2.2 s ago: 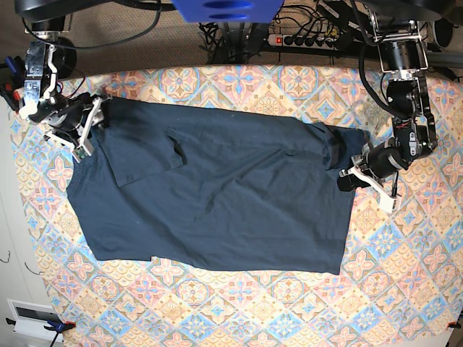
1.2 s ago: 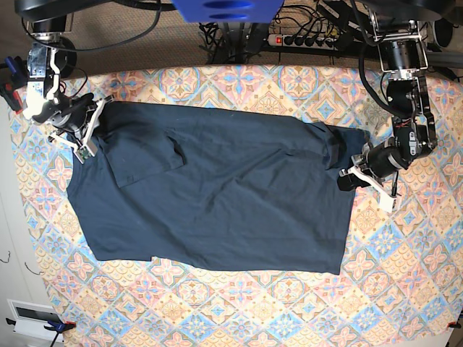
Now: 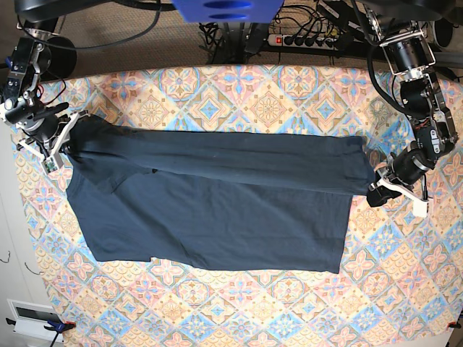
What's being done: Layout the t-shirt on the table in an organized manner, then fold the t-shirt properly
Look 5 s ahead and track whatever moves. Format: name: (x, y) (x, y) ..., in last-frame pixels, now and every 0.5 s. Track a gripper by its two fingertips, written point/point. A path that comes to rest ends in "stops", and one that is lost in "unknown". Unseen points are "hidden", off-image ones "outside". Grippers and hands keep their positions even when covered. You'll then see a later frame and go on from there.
robot's left gripper: (369, 197)/(368, 197) (365, 205)/(364, 205) (348, 204)/(348, 205) (356, 199)/(348, 201) (364, 158)/(358, 162) (339, 141)/(335, 146) (336, 154)/(332, 159) (331, 160)/(330, 161) stops
robot's right gripper: (72, 142)/(71, 143) (81, 165)/(81, 165) (85, 164)/(82, 165) (83, 168)/(69, 174) (81, 162)/(66, 170) (98, 133)/(83, 142) (110, 130)/(95, 138) (96, 121)/(80, 125) (106, 119)/(88, 117) (97, 119)/(79, 115) (100, 134)/(85, 128)

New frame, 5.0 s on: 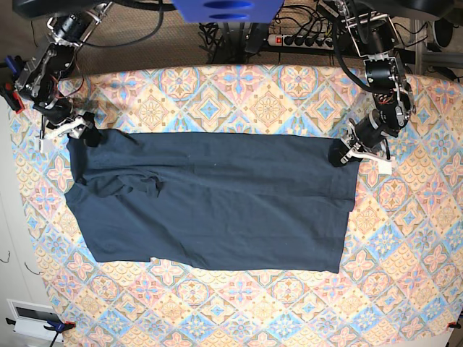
dark blue t-shirt: (213, 200) (208, 197) (199, 189) (197, 188) (197, 188) (197, 188) (200, 181) (206, 170) (211, 158) (216, 147) (217, 144)
robot's left gripper: (331, 159)/(330, 160) (336, 157)/(335, 157) (345, 150)/(345, 151) (333, 133)/(326, 143) (325, 123)/(318, 134) (338, 124)/(332, 136) (319, 146)/(318, 147) (339, 134)/(339, 134) (360, 102)/(360, 102) (358, 91)/(355, 94) (361, 75)/(355, 83)
robot's right gripper: (100, 134)/(85, 128) (92, 139)/(91, 139) (80, 121)/(79, 120) (81, 121)/(80, 120) (81, 121)/(80, 121) (81, 122)/(80, 121) (78, 127)/(77, 126) (82, 108)/(81, 108) (85, 100)/(84, 100) (88, 88)/(82, 87) (85, 95)/(75, 94)

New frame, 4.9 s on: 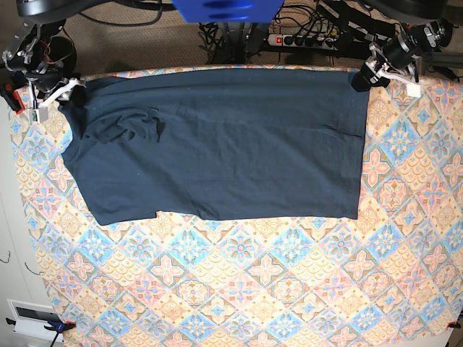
robot's left gripper: (359, 75)/(353, 83) (384, 83)/(378, 91) (412, 137)/(405, 145) (390, 191)/(380, 199) (368, 200)/(357, 206) (340, 201)/(329, 206) (333, 201)/(333, 201) (338, 194)/(337, 194) stops
robot's right gripper: (85, 96)/(75, 95) (67, 99)/(57, 98) (62, 112)/(52, 110) (74, 158)/(62, 160) (84, 167)/(71, 170) (83, 173)/(70, 175) (76, 190)/(64, 193) (111, 207)/(97, 212) (101, 196)/(87, 202) (100, 195)/(87, 200) (107, 203)/(106, 204)

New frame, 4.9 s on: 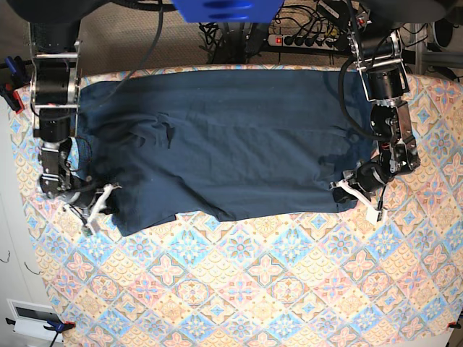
dark blue t-shirt: (225, 145) (222, 145) (219, 136) (215, 125) (213, 119) (212, 116) stops
robot's left gripper: (337, 193)/(336, 193) (343, 193)/(343, 193) (350, 177)/(349, 177) (353, 145)/(352, 145) (350, 126)/(350, 125) (357, 110)/(348, 109) (375, 120)/(356, 124) (375, 126)/(361, 130) stops
robot's right gripper: (116, 202)/(115, 202) (98, 198)/(97, 198) (77, 186)/(76, 187) (79, 156)/(78, 156) (73, 138)/(72, 138) (77, 129)/(76, 130) (56, 146)/(46, 151) (103, 188)/(94, 195) (106, 170)/(95, 178) (120, 170)/(108, 178) (129, 173)/(118, 180)

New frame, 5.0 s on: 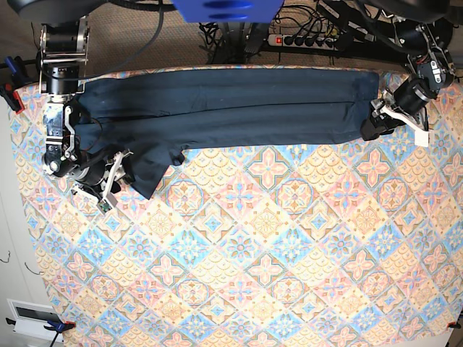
dark blue t-shirt: (213, 115) (214, 115) (215, 114) (218, 112) (219, 111) (219, 111) (219, 111) (222, 111) (234, 113) (246, 115) (256, 117)
robot's left gripper: (375, 128)/(361, 132) (376, 132)/(362, 136) (376, 133)/(362, 136) (376, 131)/(362, 135) (376, 131)/(362, 136) (376, 123)/(361, 126) (380, 109)/(353, 110) (342, 103)/(332, 102) (388, 124)/(387, 125) (389, 130)/(387, 130) (341, 123)/(339, 123)
robot's right gripper: (129, 173)/(118, 180) (128, 167)/(118, 172) (112, 175)/(112, 175) (113, 124)/(113, 125) (107, 91)/(107, 92) (82, 109)/(70, 117) (84, 108)/(72, 116) (84, 111)/(72, 119) (87, 111)/(75, 119) stops

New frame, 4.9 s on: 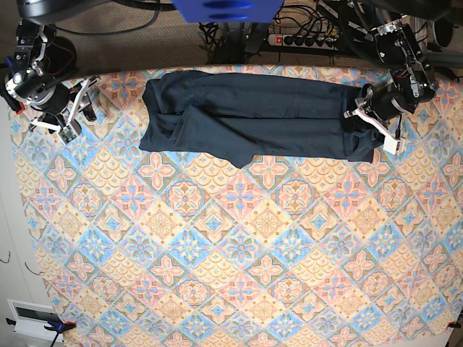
robot's left gripper: (347, 123)/(344, 123) (335, 131)/(325, 133) (311, 126)/(292, 124) (329, 115)/(309, 110) (330, 124)/(307, 107) (324, 125)/(304, 105) (320, 118)/(301, 97) (329, 125)/(309, 104) (328, 122)/(310, 103) (328, 115)/(328, 115) (341, 88)/(340, 87)

